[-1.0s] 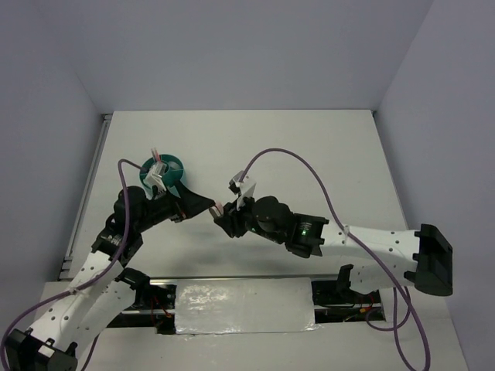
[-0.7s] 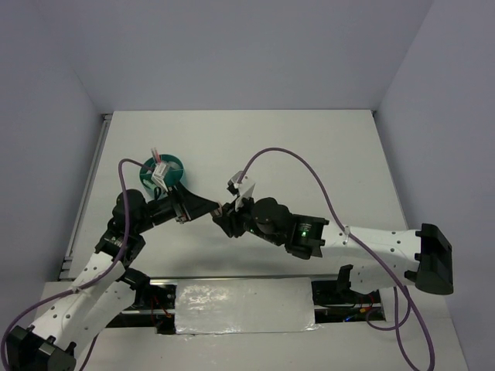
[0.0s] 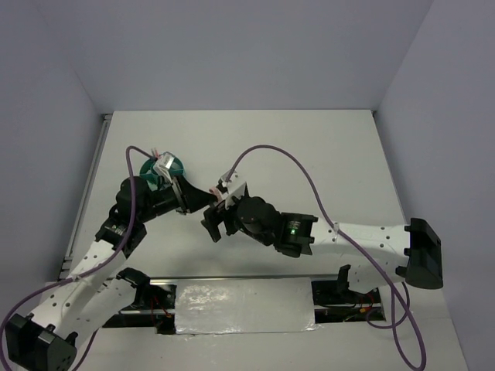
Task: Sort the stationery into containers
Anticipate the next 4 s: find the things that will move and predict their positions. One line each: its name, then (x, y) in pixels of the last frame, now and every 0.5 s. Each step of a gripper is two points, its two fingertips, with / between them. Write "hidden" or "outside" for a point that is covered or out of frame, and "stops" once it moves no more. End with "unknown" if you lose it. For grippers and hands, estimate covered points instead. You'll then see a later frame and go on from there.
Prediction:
small pink eraser: (216, 194) (201, 176) (189, 162) hidden hidden hidden (170, 178) stops
robot's left gripper: (212, 196)/(216, 196) (185, 173)/(193, 174) (182, 162)/(189, 167) (171, 162)/(178, 166) (172, 169)/(179, 173) (169, 173)/(176, 177) (157, 161)/(180, 173) (111, 136)/(144, 135) (90, 208)/(123, 201)
robot's right gripper: (202, 221)/(225, 202) (229, 223)/(251, 203) (248, 234)/(267, 212) (248, 236)/(266, 213) (248, 236)/(266, 213) (248, 237)/(266, 214) (247, 237)/(265, 214) (273, 195)/(302, 184) (360, 182)/(386, 181)

